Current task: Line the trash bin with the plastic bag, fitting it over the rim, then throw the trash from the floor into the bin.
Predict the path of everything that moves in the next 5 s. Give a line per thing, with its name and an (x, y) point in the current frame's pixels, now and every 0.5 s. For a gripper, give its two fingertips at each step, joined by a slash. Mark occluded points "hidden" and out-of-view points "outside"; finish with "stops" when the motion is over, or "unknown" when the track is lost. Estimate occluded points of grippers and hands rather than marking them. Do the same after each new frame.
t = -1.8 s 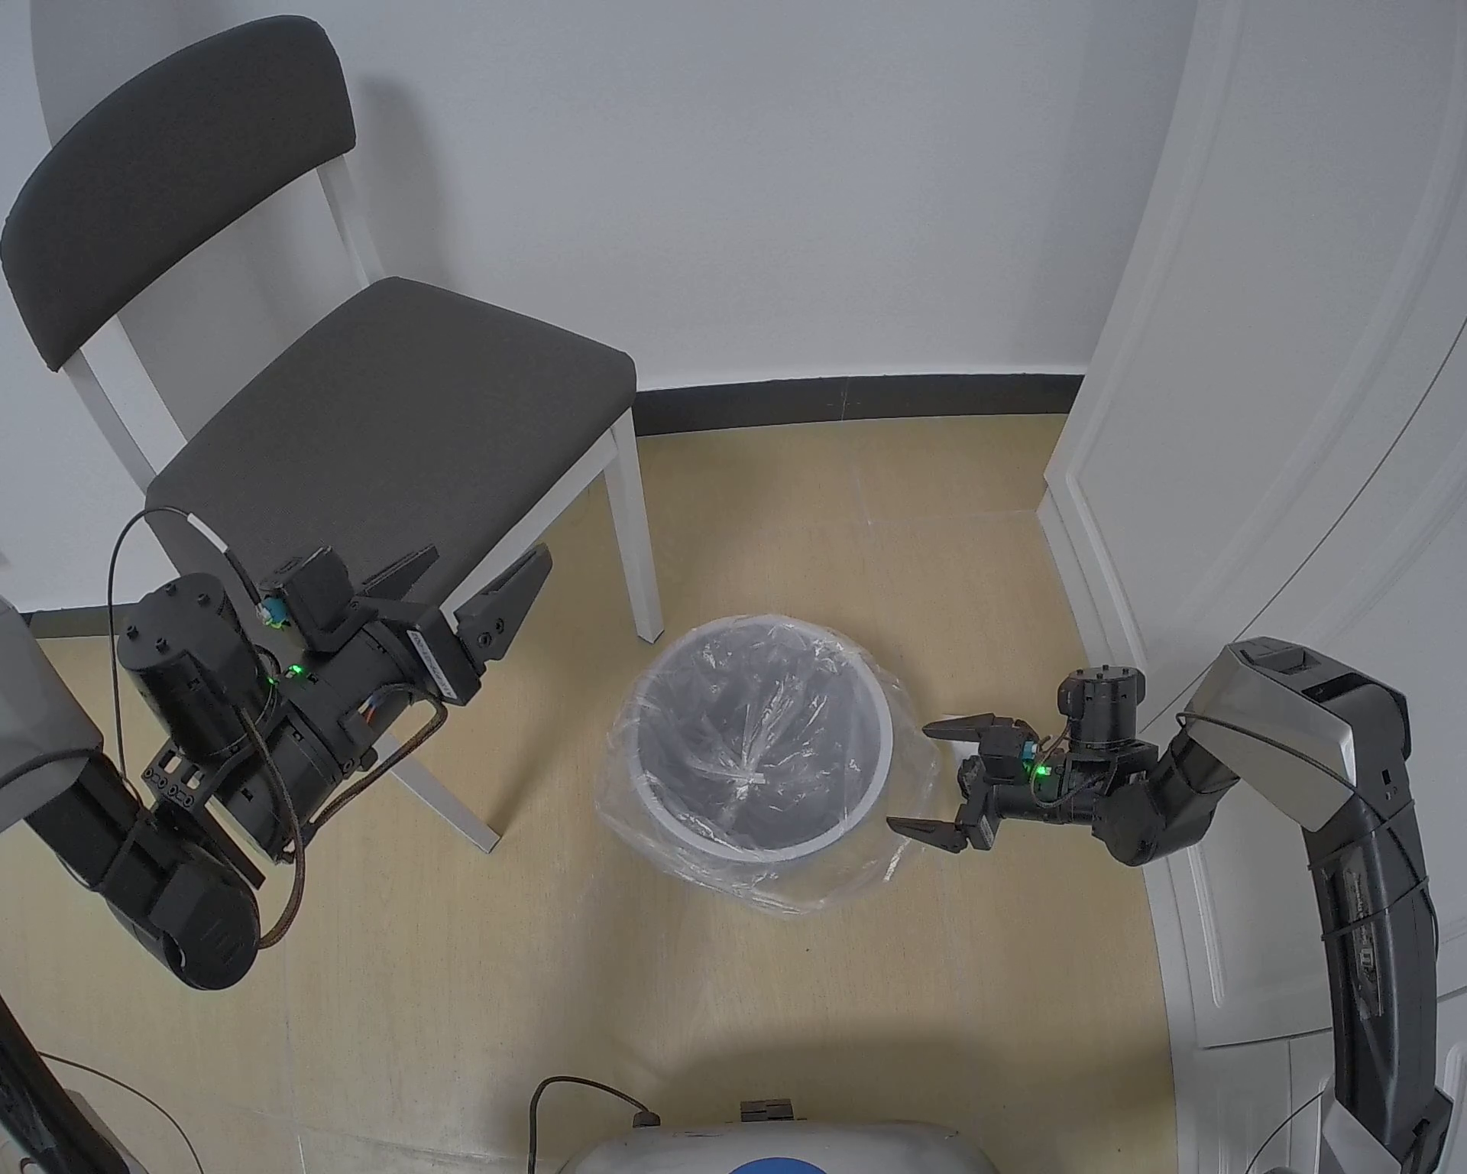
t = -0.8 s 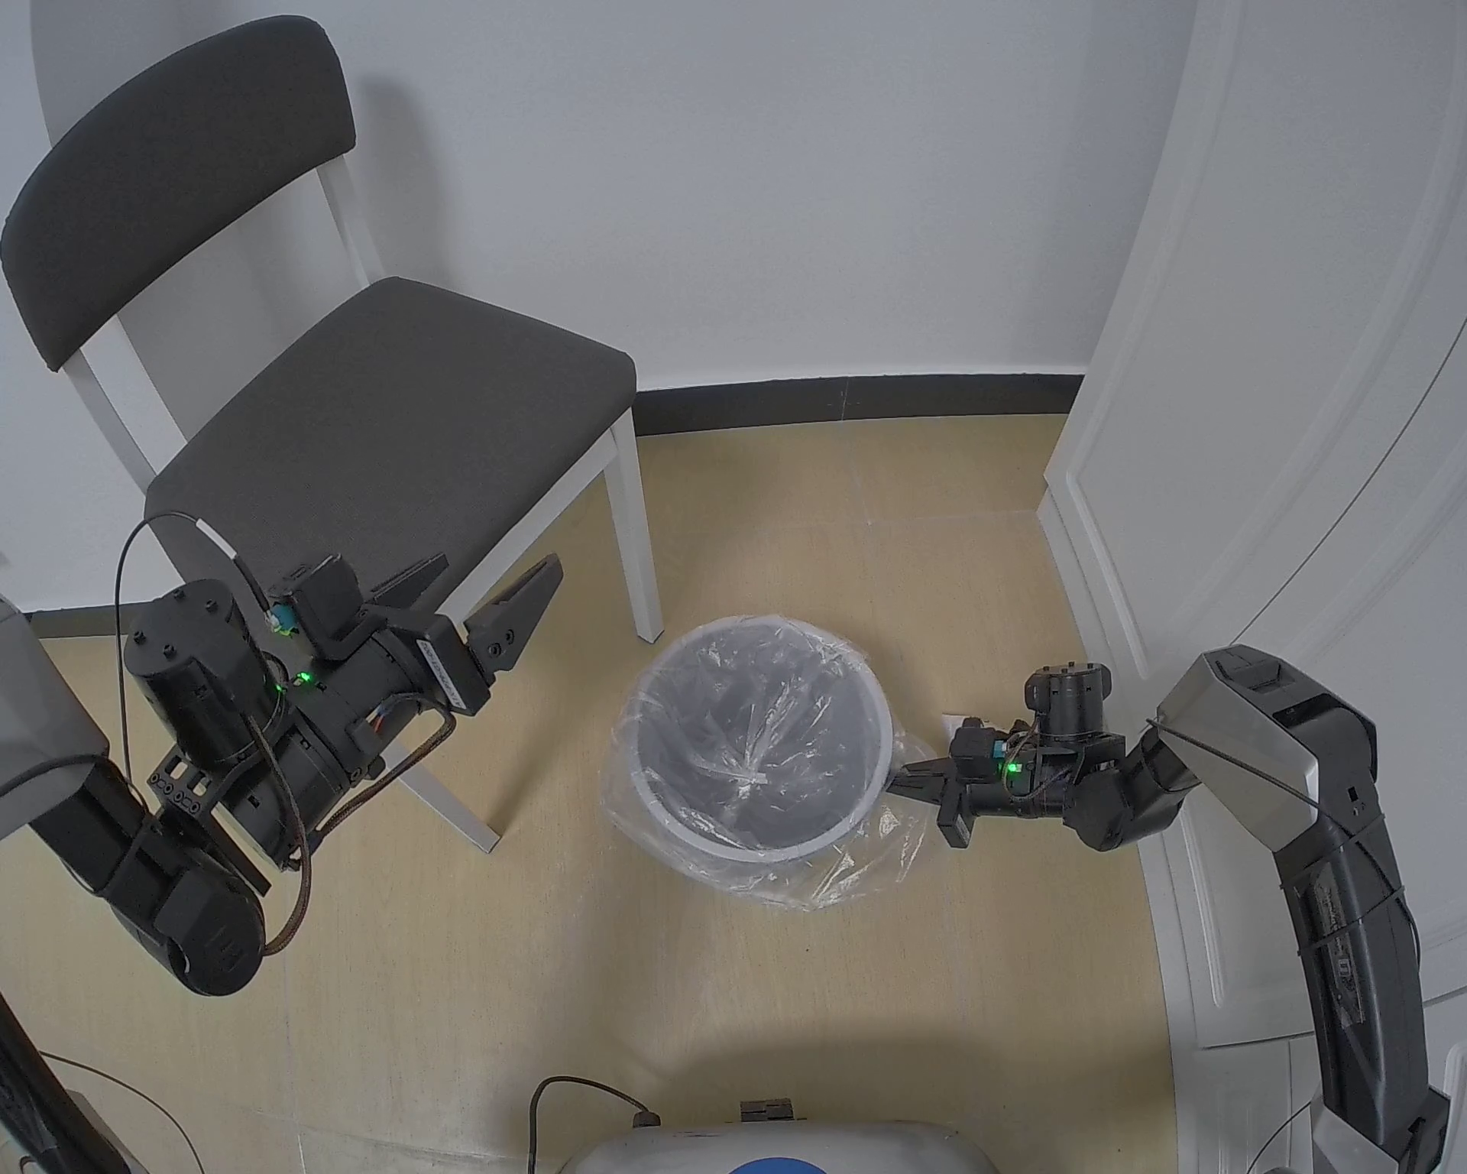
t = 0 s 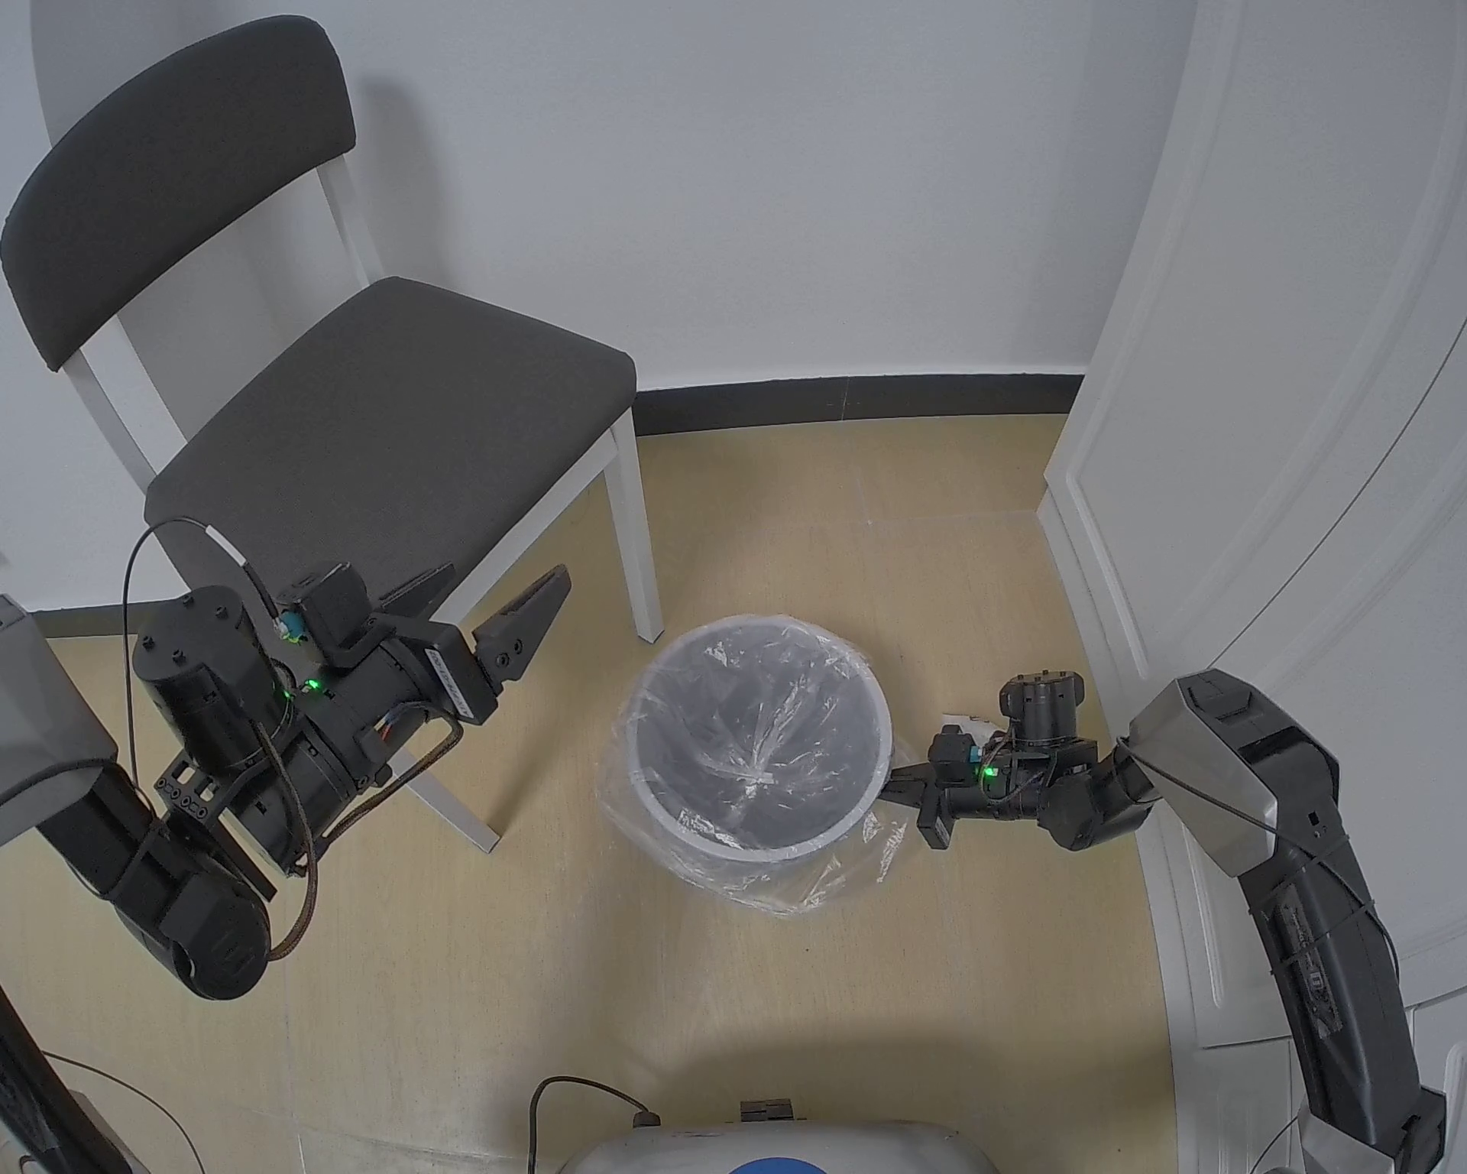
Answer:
robot's left gripper: (448, 571)/(558, 577) (450, 575)/(560, 582) (468, 616)/(583, 643) (516, 718)/(632, 764) (518, 802)/(622, 861) (509, 789)/(601, 846) (507, 743)/(594, 792) (540, 715)/(619, 768) (563, 703)/(638, 756) (552, 709)/(634, 757) (527, 732)/(614, 790)
robot's right gripper: (866, 789)/(867, 785) (846, 830)/(869, 753) (893, 834)/(917, 746) (964, 670)/(1027, 608) (1030, 556)/(1112, 567) (1074, 477)/(1156, 498) (1087, 457)/(1168, 481) (1086, 469)/(1166, 491) (1072, 507)/(1153, 524) (1071, 531)/(1150, 545) (1075, 574)/(1152, 571)

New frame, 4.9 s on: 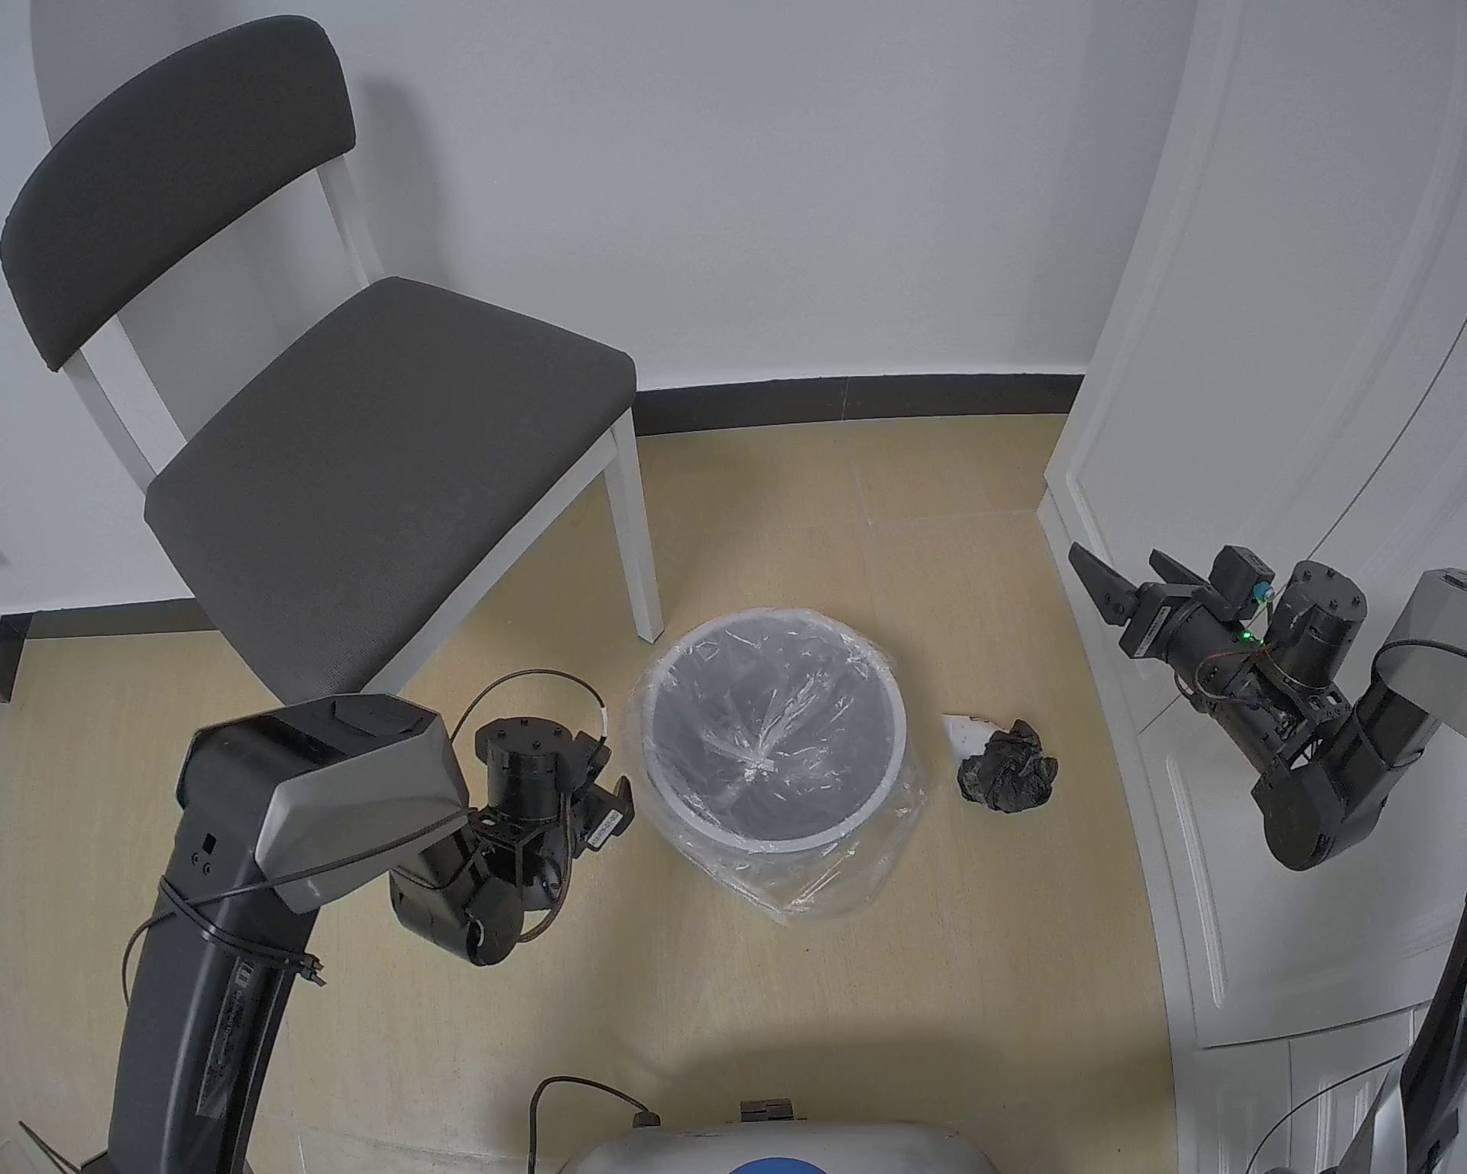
robot's left gripper: (534, 727)/(619, 783) (524, 712)/(622, 780) (551, 684)/(667, 754) (555, 645)/(698, 687) (417, 640)/(570, 677) (331, 670)/(473, 700) (311, 652)/(454, 679) (316, 660)/(458, 690) (325, 671)/(468, 703) stops
robot's right gripper: (1076, 555)/(1153, 560) (1088, 613)/(1164, 601) (1093, 658)/(1164, 666) (1112, 600)/(1180, 643) (1092, 601)/(1178, 631) (1075, 668)/(1168, 671) (1054, 683)/(1141, 696) (1019, 713)/(1099, 733) (990, 718)/(1063, 745) (985, 736)/(1056, 763) (982, 749)/(1051, 779)

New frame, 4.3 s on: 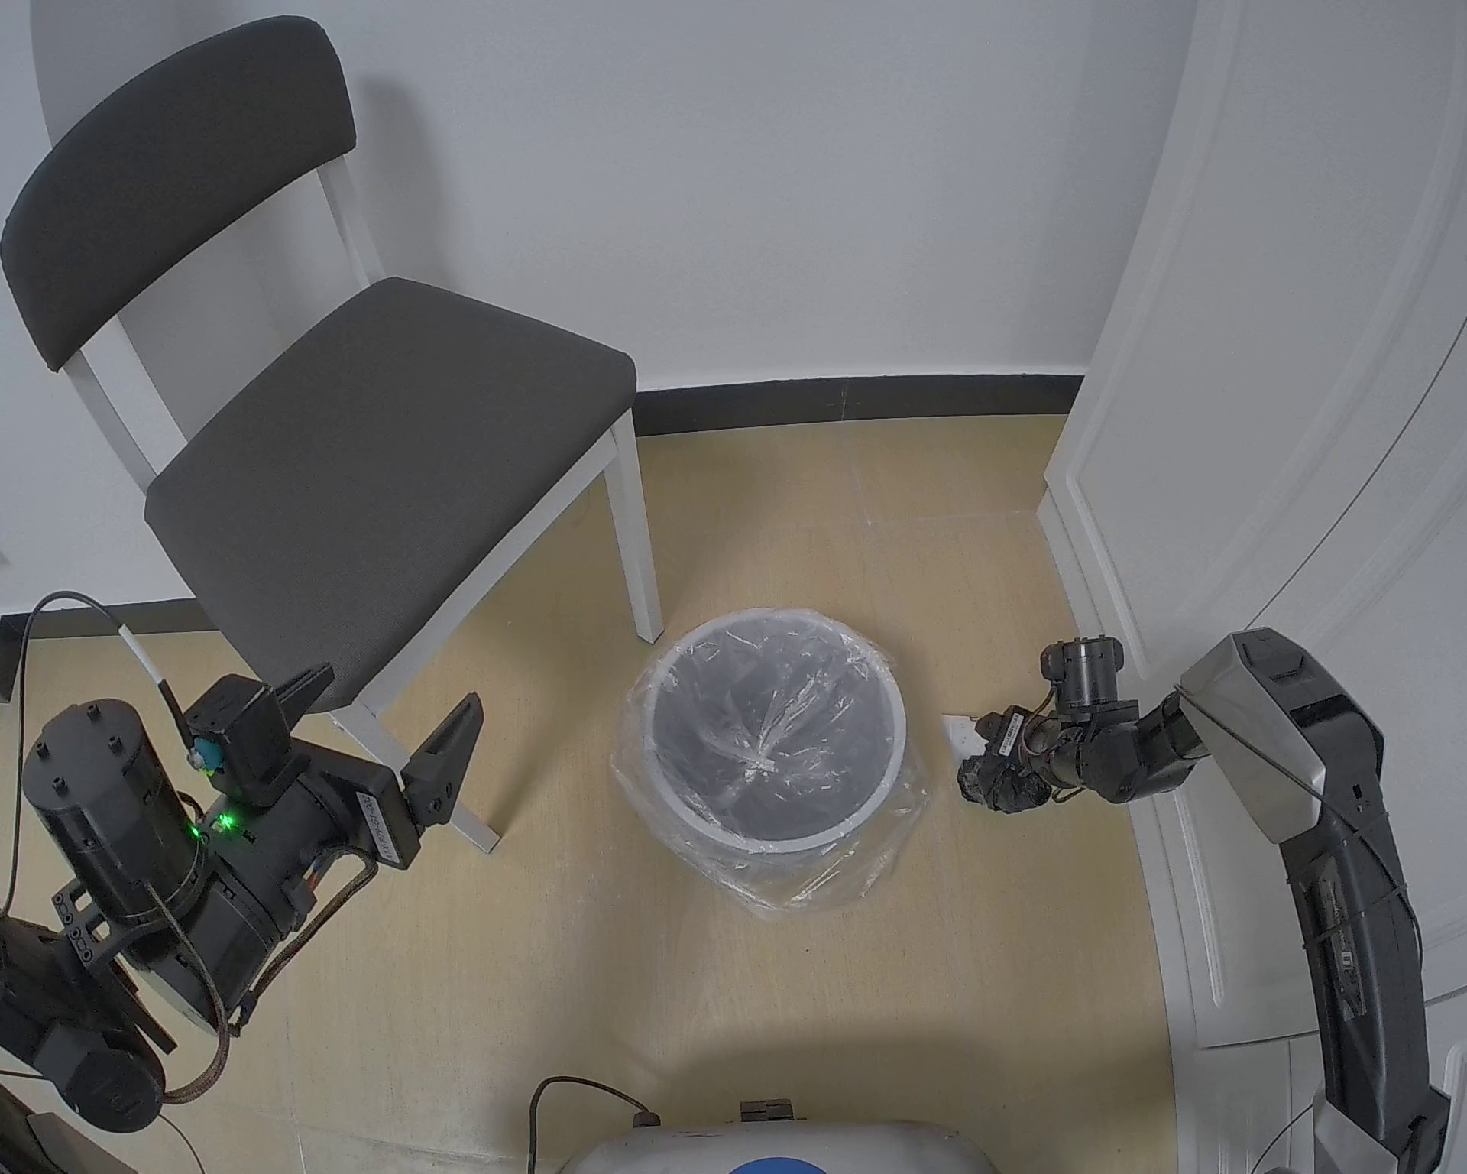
crumpled black plastic: (1006, 768) (1006, 775) (1006, 782) (1006, 784) (1006, 785) (1006, 786) (1005, 785) (1000, 749) (1014, 680) (1015, 617) (966, 565)
white printed wrapper: (979, 743) (982, 743) (986, 743) (986, 743) (988, 742) (992, 741) (995, 737) (987, 697) (988, 639) (975, 603) (924, 600)
robot's left gripper: (329, 673)/(471, 705) (329, 675)/(471, 708) (330, 683)/(472, 716) (332, 684)/(473, 718) (333, 684)/(474, 718) (331, 682)/(472, 716) (324, 682)/(467, 724) (317, 659)/(466, 707) (279, 625)/(429, 671) (267, 618)/(418, 663) (266, 616)/(416, 661)
robot's right gripper: (985, 729)/(1057, 757) (982, 745)/(1052, 776) (981, 762)/(1052, 791) (981, 767)/(1053, 795) (1014, 780)/(1021, 783) (1016, 781)/(1021, 783) (1017, 781)/(1022, 783) (1014, 738)/(1020, 740) (1035, 657)/(1041, 656) (1053, 617)/(1058, 611) (990, 584)/(991, 574)

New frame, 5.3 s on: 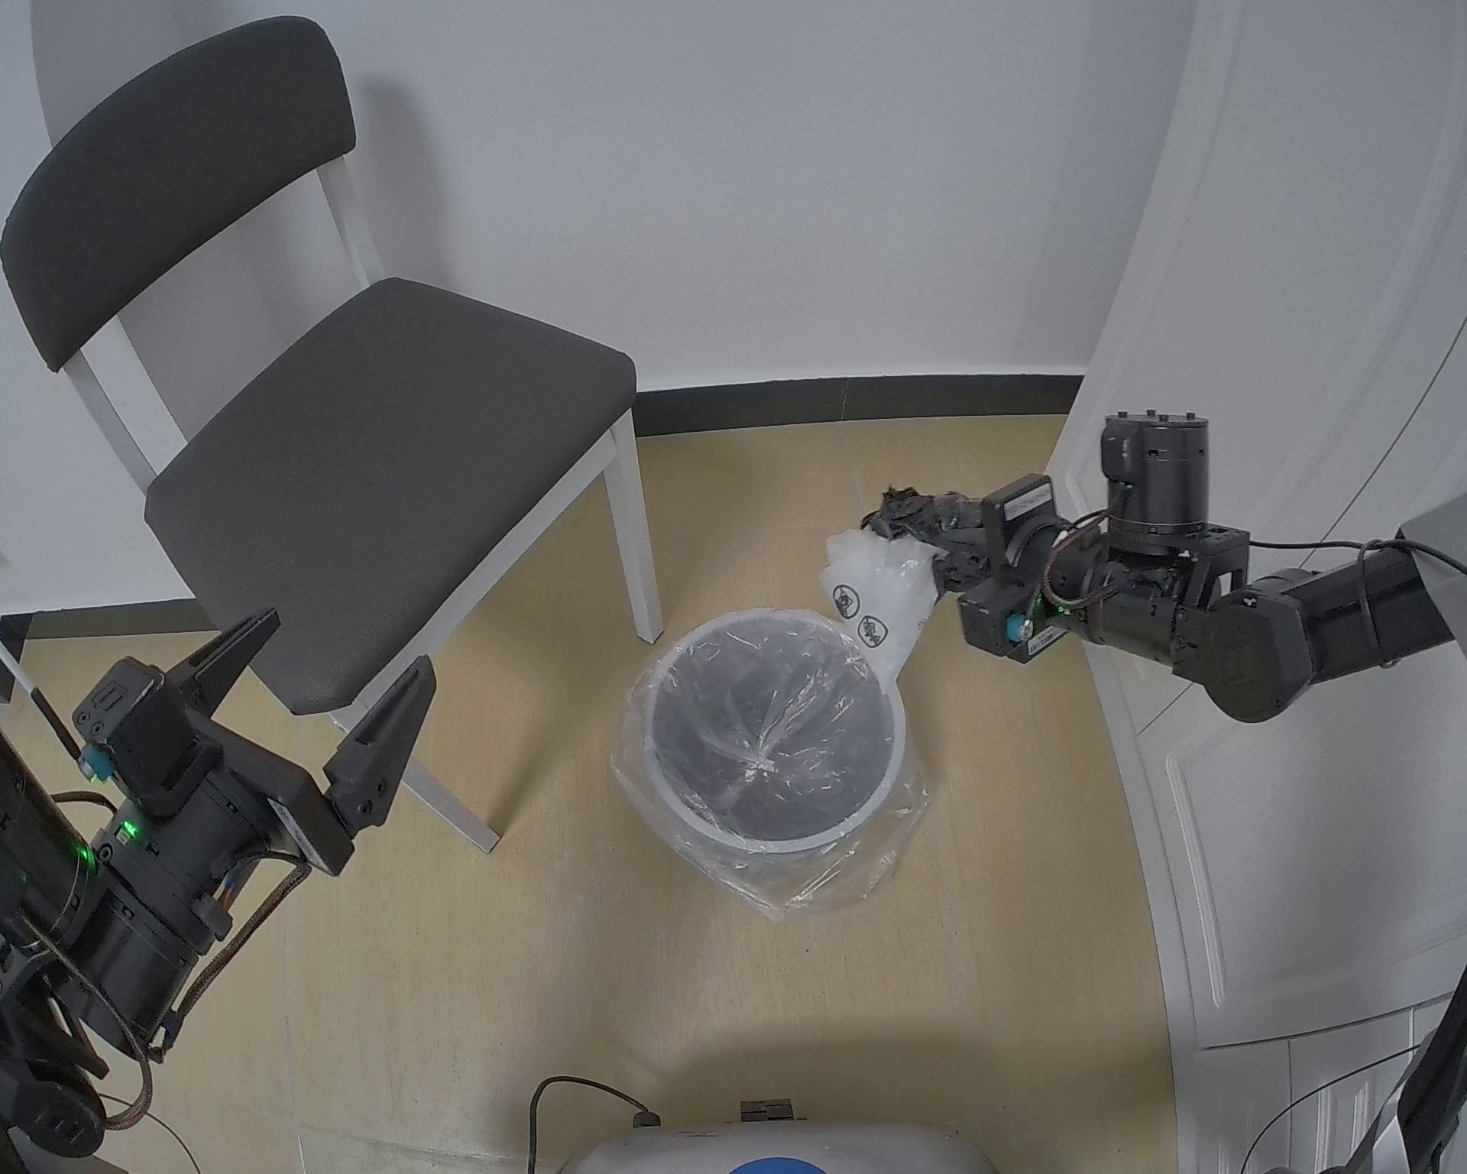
crumpled black plastic: (917, 530) (846, 616) (790, 686) (800, 686) (793, 635) (784, 690) (744, 713) (732, 703) (770, 704) (783, 702) (792, 701)
white printed wrapper: (883, 596) (820, 685) (772, 756) (782, 750) (770, 695) (763, 750) (721, 768) (708, 761) (748, 767) (764, 766) (773, 766)
robot's left gripper: (273, 619)/(422, 669) (253, 610)/(390, 658) (238, 605)/(372, 649) (238, 603)/(371, 647) (240, 607)/(373, 651) (241, 608)/(375, 653) stops
robot's right gripper: (941, 555)/(939, 546) (807, 659)/(802, 652) (817, 709)/(812, 702) (822, 705)/(817, 698) (814, 657)/(810, 651) (798, 717)/(794, 711) (764, 730)/(759, 724) (742, 724)/(737, 718) (789, 723)/(785, 717) (805, 715)/(800, 709) (840, 747)/(777, 667)

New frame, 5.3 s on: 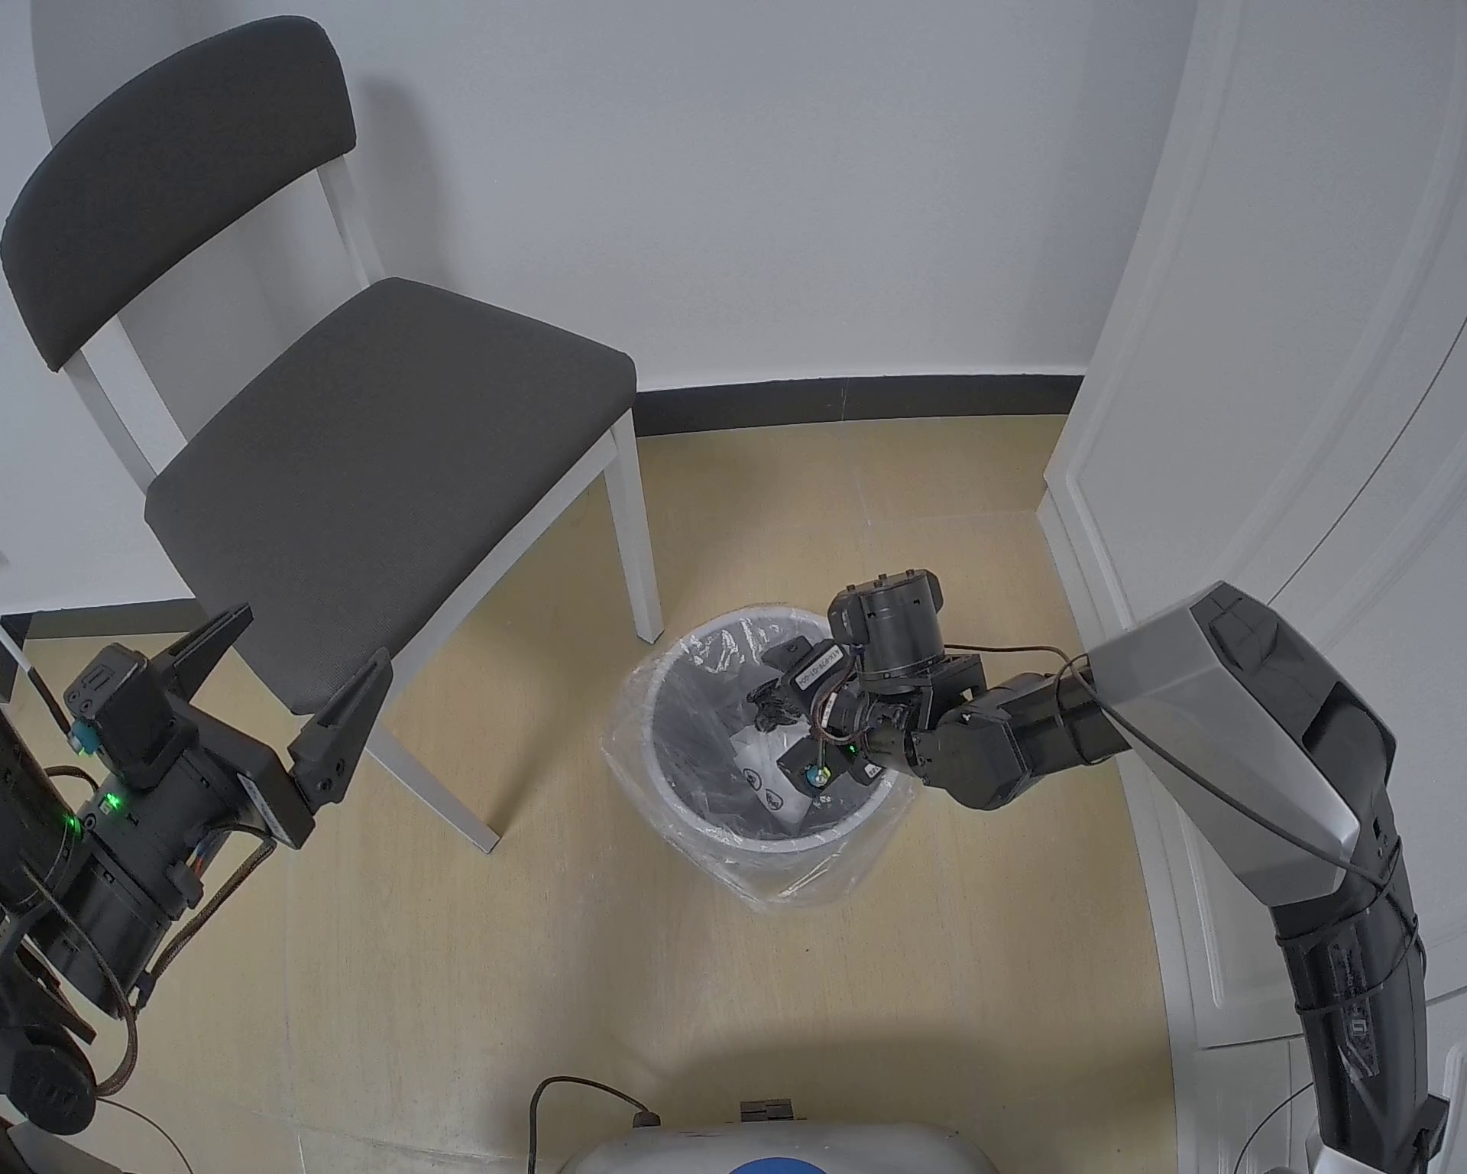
crumpled black plastic: (798, 699) (805, 697) (805, 697) (805, 697) (805, 697) (805, 698) (805, 699) (799, 702) (784, 721) (771, 747) (786, 742)
white printed wrapper: (775, 766) (768, 761) (773, 764) (773, 764) (773, 764) (773, 764) (773, 764) (771, 765) (762, 775) (747, 789) (749, 787)
robot's left gripper: (247, 614)/(381, 661) (248, 614)/(381, 662) (249, 620)/(383, 668) (251, 621)/(385, 670) (253, 624)/(387, 673) (256, 629)/(388, 675) (262, 637)/(394, 682) (264, 637)/(396, 684) (265, 640)/(397, 687) (274, 650)/(406, 697) (276, 653)/(408, 701)
robot's right gripper: (834, 742)/(771, 661) (778, 686)/(722, 590) (748, 654)/(698, 537) (847, 614)/(859, 490) (813, 609)/(916, 543) (794, 647)/(906, 673) (779, 657)/(884, 687) (771, 669)/(863, 694) (787, 718)/(792, 719) (772, 779)/(778, 780) (721, 711)/(829, 725)

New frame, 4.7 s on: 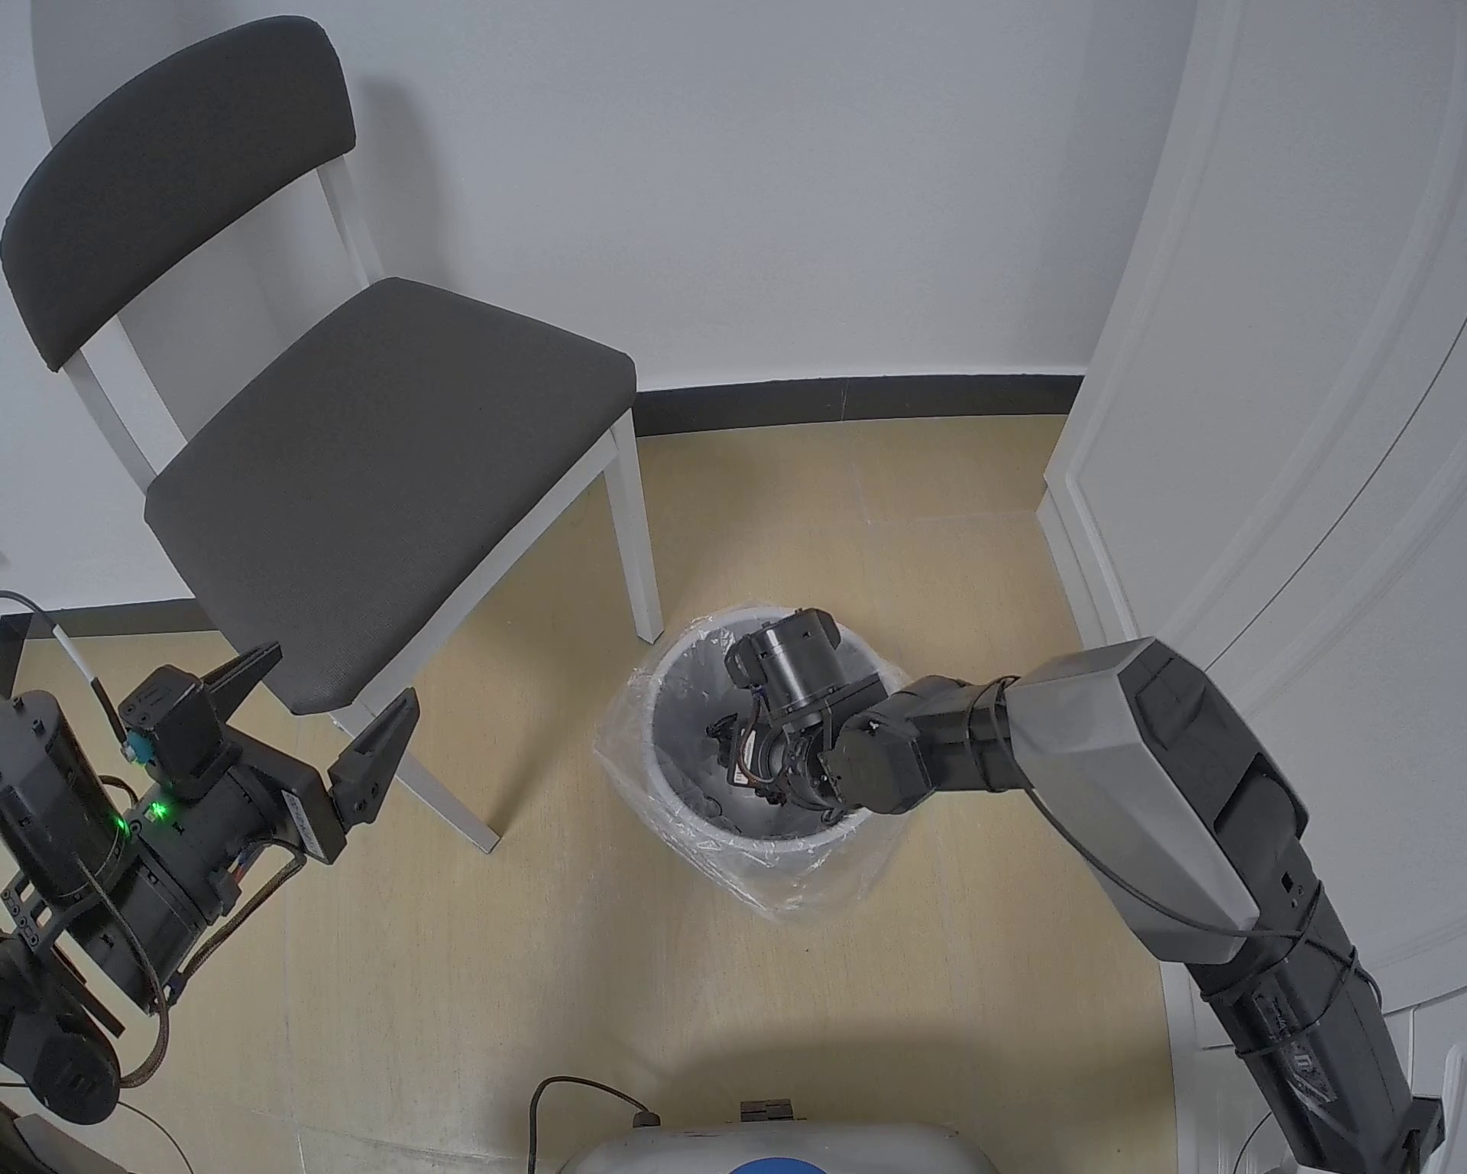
robot's left gripper: (277, 652)/(408, 699) (277, 654)/(409, 703) (354, 700)/(491, 768) (451, 683)/(597, 733) (253, 491)/(393, 476) (60, 433)/(173, 381) outside/(17, 594) outside outside (3, 964)/(87, 969) (11, 967)/(98, 978)
robot's right gripper: (772, 759)/(786, 761) (725, 714)/(841, 725) (846, 741)/(978, 733) (1112, 636)/(1222, 645) (1325, 480)/(1406, 527) outside outside outside outside (1410, 956)/outside (1375, 991)/(1452, 931)

